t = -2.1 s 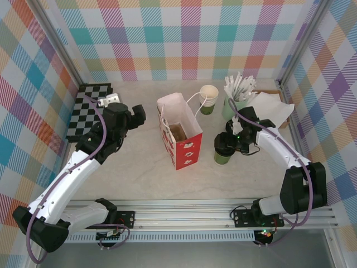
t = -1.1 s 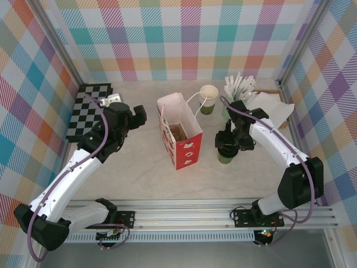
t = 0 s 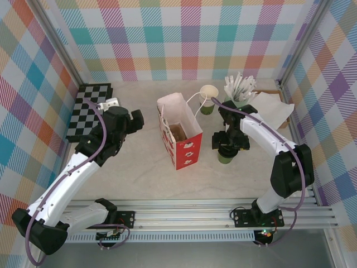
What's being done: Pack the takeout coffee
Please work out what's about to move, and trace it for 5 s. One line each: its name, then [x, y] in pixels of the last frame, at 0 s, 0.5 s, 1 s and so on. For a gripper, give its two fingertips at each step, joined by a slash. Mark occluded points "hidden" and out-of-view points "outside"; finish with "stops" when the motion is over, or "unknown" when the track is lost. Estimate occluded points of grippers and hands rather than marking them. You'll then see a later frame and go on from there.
green coffee cup with black lid: [227, 152] [227, 152] [228, 153] [230, 154] [232, 149] [233, 142] [235, 140] [222, 125] [198, 121] [186, 125] [184, 124]
robot's left gripper: [113, 120]/[135, 113] [113, 120]/[135, 114] [113, 120]/[135, 114] [114, 120]/[136, 114] [123, 114]/[145, 108] [145, 95]/[163, 96] [163, 95]/[170, 98] [169, 99]/[170, 99] [176, 101]/[176, 101] [163, 100]/[175, 101] [148, 107]/[164, 103]
robot's right gripper: [217, 148]/[238, 149] [217, 150]/[238, 150] [219, 150]/[238, 150] [221, 151]/[239, 151] [223, 148]/[241, 148] [225, 140]/[244, 140] [227, 139]/[246, 139] [220, 122]/[240, 121] [195, 121]/[213, 117] [179, 124]/[198, 119] [177, 124]/[196, 119]

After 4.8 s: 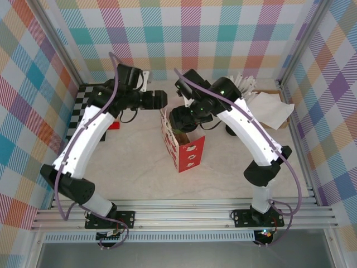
green coffee cup with black lid: [184, 123] [185, 126] [185, 127] [185, 129] [185, 131] [185, 134] [186, 137] [186, 140] [190, 145] [190, 145] [188, 142]
red and white paper bag: [182, 136] [182, 136] [182, 136] [182, 136] [182, 136] [183, 137] [184, 138] [184, 139] [187, 143] stops
robot's left gripper: [148, 100]/[165, 100] [151, 110]/[165, 105] [161, 113]/[166, 111] [159, 117]/[159, 117] [158, 121]/[158, 121] [165, 123]/[165, 123] [134, 117]/[150, 115] [147, 97]/[161, 100] [165, 105]/[174, 110] [172, 111]/[177, 114] [172, 111]/[173, 112]
robot's right gripper: [176, 123]/[196, 118] [177, 126]/[195, 120] [177, 127]/[196, 121] [174, 129]/[192, 124] [176, 130]/[195, 124] [176, 133]/[194, 127] [179, 139]/[196, 132] [178, 143]/[196, 136] [182, 148]/[199, 141] [182, 149]/[199, 143] [181, 146]/[198, 141]

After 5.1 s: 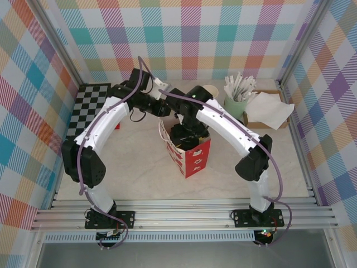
robot's left gripper: [170, 111]/[172, 112] [170, 111]/[171, 111] [169, 111]/[170, 111] [169, 111]/[169, 111] [166, 110]/[172, 111] [163, 105]/[167, 106] [164, 108]/[165, 108] stops
robot's right gripper: [179, 145]/[196, 140] [178, 146]/[195, 141] [182, 151]/[199, 144] [184, 153]/[201, 147] [183, 152]/[200, 146] [182, 151]/[198, 145] stops

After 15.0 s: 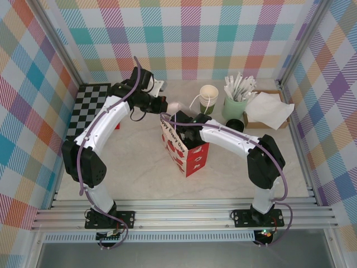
robot's right gripper: [181, 156]/[196, 151] [180, 155]/[195, 149] [182, 155]/[198, 149] [183, 154]/[198, 149] [182, 154]/[198, 148] [181, 153]/[200, 146] [181, 153]/[200, 146] [181, 152]/[200, 146] [181, 152]/[200, 145] [181, 150]/[201, 143] [181, 148]/[201, 142]

